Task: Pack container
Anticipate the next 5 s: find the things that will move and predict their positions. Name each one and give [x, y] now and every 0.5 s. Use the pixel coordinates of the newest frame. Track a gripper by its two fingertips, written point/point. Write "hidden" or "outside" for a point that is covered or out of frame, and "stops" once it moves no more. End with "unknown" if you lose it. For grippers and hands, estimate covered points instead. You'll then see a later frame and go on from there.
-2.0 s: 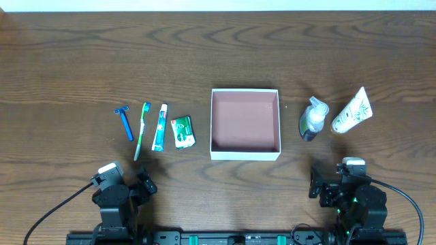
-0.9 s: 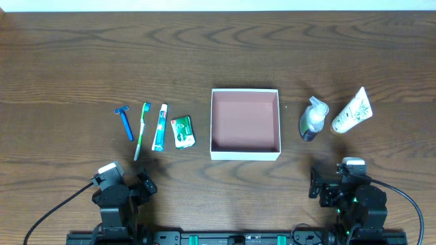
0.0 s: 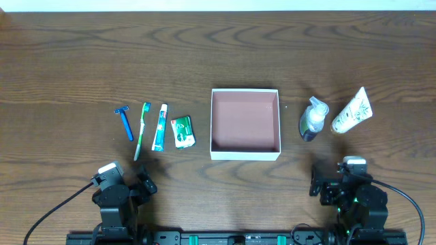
white lotion tube: [353, 113] [353, 113] [353, 113] [353, 113] [357, 105] [364, 92] [353, 87] [316, 95] [278, 102] [263, 105] [262, 105]
robot's right gripper: [314, 166]/[349, 166] [316, 138]/[353, 129] [319, 94]/[357, 90] [346, 86]/[384, 93] [347, 103]/[374, 109] [363, 108]/[363, 108] [368, 51]/[368, 51] [273, 79]/[273, 79] [265, 89]/[268, 88] [266, 83]/[285, 80] [329, 80]/[361, 82]

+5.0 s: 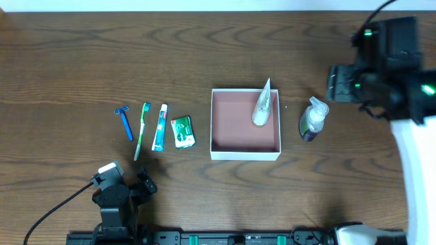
clear pump bottle: [313, 120] [313, 120] [313, 120] [312, 122] [299, 134] [288, 138] [279, 137] [270, 136] [265, 136] [261, 136] [260, 135]
robot's left gripper: [114, 172]/[146, 161] [114, 172]/[146, 161] [114, 172]/[146, 161] [114, 172]/[146, 161] [114, 172]/[146, 161] [114, 172]/[146, 161] [114, 172]/[146, 161] [114, 172]/[146, 161] [114, 172]/[146, 161] [114, 172]/[146, 160] [117, 153]/[149, 144]
robot's right gripper: [329, 80]/[361, 82] [305, 109]/[332, 108] [310, 114]/[330, 115] [310, 114]/[322, 114] [311, 117]/[324, 116] [277, 113]/[288, 112] [271, 106]/[282, 106] [256, 114]/[271, 112] [271, 100]/[297, 98] [363, 78]/[399, 99] [365, 79]/[399, 101]

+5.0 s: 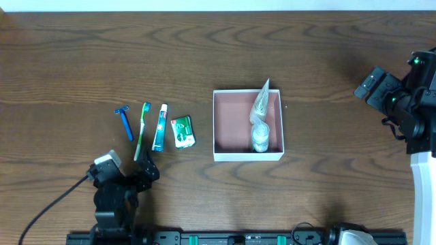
blue razor: [125, 122] [125, 122] [125, 122] [125, 122] [125, 122] [126, 124] [153, 105] [197, 114] [224, 128] [230, 129] [230, 129]
robot's left gripper: [117, 153]/[149, 144] [109, 106]/[144, 96] [106, 105]/[138, 97] [116, 111]/[138, 106] [120, 111]/[135, 107] [127, 110]/[128, 109] [146, 94]/[147, 93] [221, 99]/[222, 99] [234, 115]/[236, 116] [232, 115]/[241, 117] [187, 95]/[210, 99]

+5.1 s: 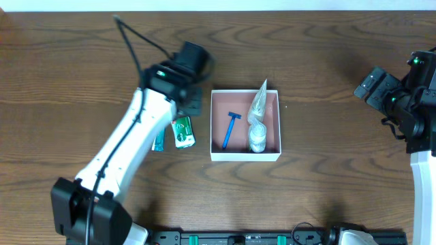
green toothbrush: hidden [142, 131] [141, 131] [152, 129] [187, 124] [221, 118] [224, 124] stops
robot's left gripper: [173, 93]/[197, 97] [127, 113]/[149, 111] [137, 120]/[150, 120] [147, 122]/[148, 122] [170, 83]/[170, 83] [234, 103]/[235, 103] [232, 114]/[232, 114] [229, 112]/[234, 113] [192, 90]/[208, 92] [146, 107]/[170, 108] [154, 117]/[171, 118]

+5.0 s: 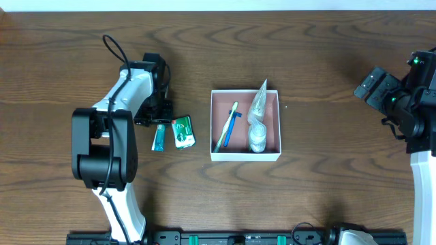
teal toothpaste tube: [160, 128] [161, 128] [160, 127] [173, 116] [222, 112] [231, 127] [240, 127] stops
robot's left gripper: [154, 117]/[171, 118] [157, 114]/[170, 115] [164, 119]/[167, 119] [177, 92]/[179, 92] [238, 97]/[241, 98] [239, 116]/[241, 117] [232, 115]/[241, 118] [175, 91]/[194, 92] [177, 123]/[197, 122] [181, 124]/[200, 122] [181, 126]/[196, 125]

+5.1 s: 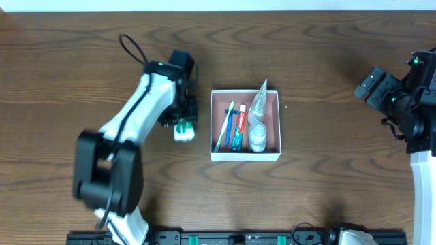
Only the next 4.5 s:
clear pump bottle: [257, 136] [257, 136] [254, 135] [249, 133] stops
green and white soap packet: [184, 126] [226, 111] [225, 117] [219, 120] stops
robot's left gripper: [183, 115]/[198, 114] [229, 97]/[245, 100] [229, 112]/[244, 116] [214, 94]/[247, 99] [166, 46]/[211, 48] [67, 76]/[119, 62] [85, 123]/[124, 110] [107, 154]/[140, 142] [112, 159]/[144, 148] [112, 159]/[144, 148]

